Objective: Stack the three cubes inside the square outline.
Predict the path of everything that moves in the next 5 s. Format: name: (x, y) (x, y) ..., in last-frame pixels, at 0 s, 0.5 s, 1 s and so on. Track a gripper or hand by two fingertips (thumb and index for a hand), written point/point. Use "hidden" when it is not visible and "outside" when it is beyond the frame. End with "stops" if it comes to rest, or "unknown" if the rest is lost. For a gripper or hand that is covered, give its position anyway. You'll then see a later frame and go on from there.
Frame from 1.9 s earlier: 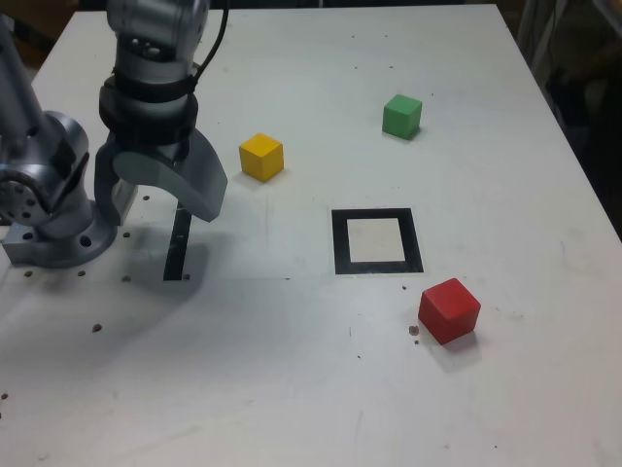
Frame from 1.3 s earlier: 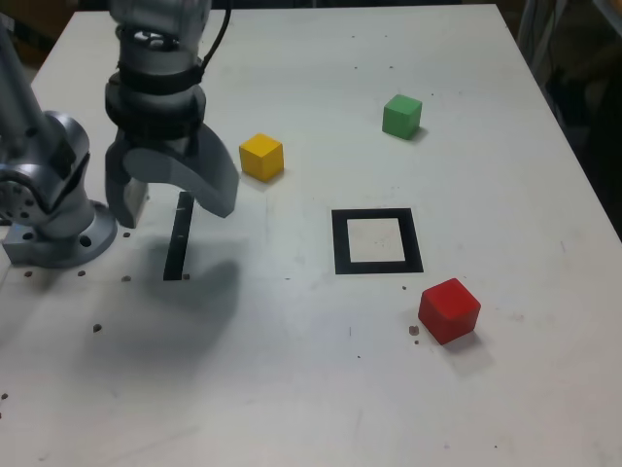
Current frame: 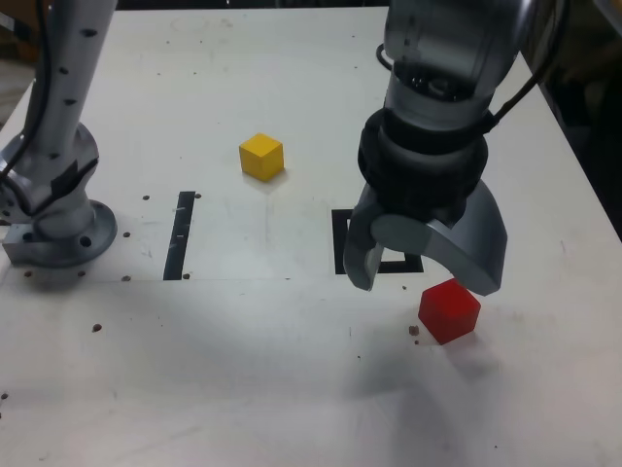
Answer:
red cube: (449, 310) (449, 310) (449, 310) (449, 310) (449, 310) (465, 306) (400, 220) (379, 209) (375, 216) (375, 227) (374, 229)
gripper: (480, 301)/(377, 269) (498, 301)/(401, 301) (497, 328)/(409, 336) (491, 320)/(419, 330) (471, 325)/(425, 333) (458, 321)/(444, 323) (397, 235)/(383, 234) (369, 212)/(355, 211) (379, 233)/(363, 231) (405, 247)/(353, 240) (426, 231)/(346, 221)

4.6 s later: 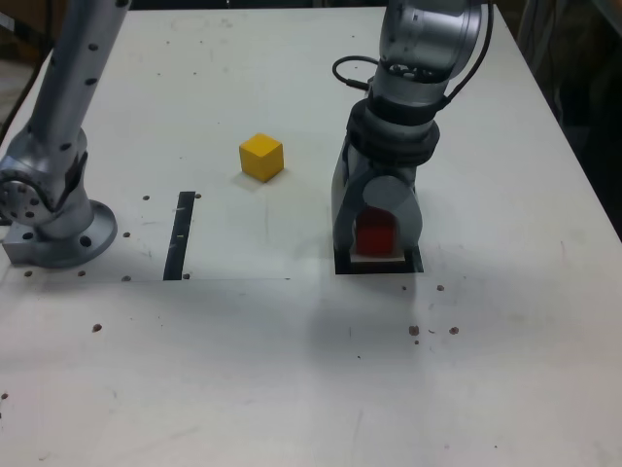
yellow cube: (261, 157) (261, 157) (261, 157) (261, 157) (261, 157) (261, 157) (262, 158) (267, 158) (275, 156) (305, 143) (352, 148)
gripper: (411, 249)/(350, 241) (420, 216)/(338, 207) (317, 153)/(242, 150) (274, 135)/(208, 141) (282, 142)/(222, 155) (285, 149)/(235, 163) (271, 157)/(239, 166) (265, 164)/(247, 170) (269, 161)/(257, 165) (293, 149)/(280, 151) (353, 149)/(339, 150)

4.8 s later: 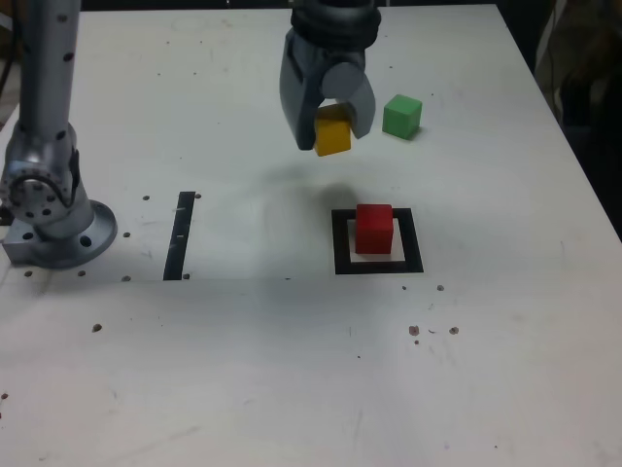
red cube: (374, 229) (374, 229) (446, 298) (470, 321) stops
yellow cube: (331, 129) (383, 175) (386, 194) (403, 196) (421, 201) (432, 225) (431, 239) stops
human hand: outside (389, 205)/(368, 242) (500, 95)/(502, 114) outside outside outside outside outside outside outside outside
gripper: (325, 139)/(311, 140) (378, 183)/(363, 182) (377, 202)/(363, 200) (379, 209)/(365, 207) (435, 211)/(420, 209) (448, 233)/(420, 229) (485, 251)/(406, 234) (502, 215)/(409, 201) (480, 232)/(386, 236) (490, 266)/(396, 275) (505, 311)/(417, 316)

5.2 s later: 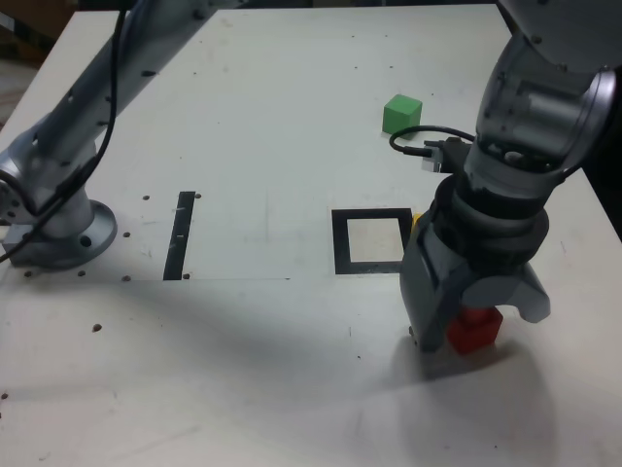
red cube: (470, 321) (471, 322) (466, 315) (435, 261) (392, 215) (359, 213) (375, 221) (378, 225) (381, 229) (379, 229) (376, 228)
yellow cube: (431, 239) (431, 239) (431, 239) (431, 239) (431, 239) (432, 239) (434, 239) (439, 239) (443, 239) stops
gripper: (512, 325)/(426, 330) (485, 329)/(440, 332) (469, 329)/(436, 331) (470, 281)/(442, 280) (381, 217)/(354, 213) (356, 233)/(332, 229) (379, 233)/(355, 230) (383, 234)/(359, 232) (387, 240)/(364, 238) (399, 249)/(365, 246) (423, 242)/(345, 231)

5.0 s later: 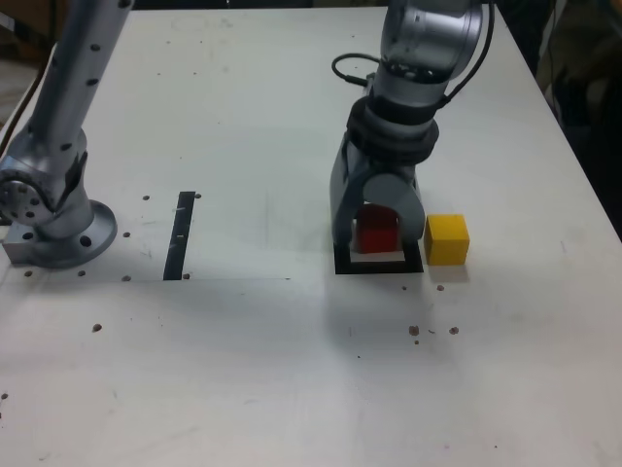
red cube: (376, 228) (374, 229) (374, 229) (374, 229) (374, 229) (374, 229) (373, 229) (373, 229) (373, 229) (355, 211) (309, 165)
yellow cube: (446, 239) (446, 239) (446, 239) (446, 239) (446, 240) (447, 240) (445, 239) (451, 232) (453, 194) (402, 173) (378, 189)
gripper: (423, 242)/(345, 231) (477, 193)/(385, 186) (508, 220)/(417, 208) (502, 239)/(415, 223) (494, 253)/(416, 236) (483, 263)/(415, 248) (456, 261)/(413, 252) (459, 254)/(432, 250) (463, 201)/(434, 197) (403, 197)/(375, 192) (384, 209)/(357, 204)

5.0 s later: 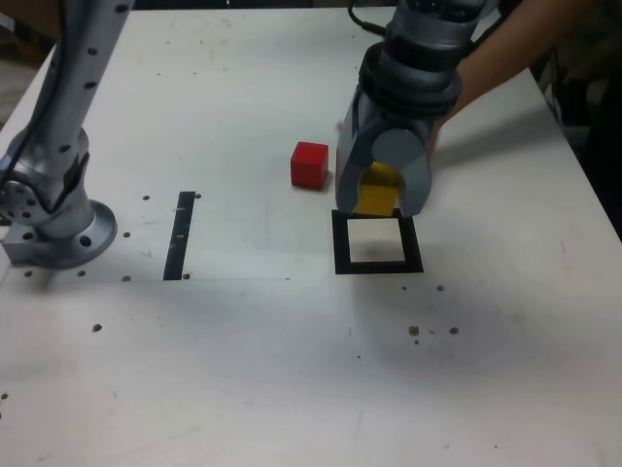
yellow cube: (378, 189) (383, 209) (392, 221) (423, 217) (431, 225) (435, 228) (439, 232) stops
gripper: (384, 209)/(357, 204) (388, 229)/(362, 224) (398, 240)/(372, 236) (445, 236)/(418, 233) (487, 248)/(413, 238) (481, 224)/(393, 210) (393, 145)/(308, 134) (344, 161)/(270, 143) (330, 177)/(280, 163) (311, 175)/(289, 169) (300, 170)/(290, 167)

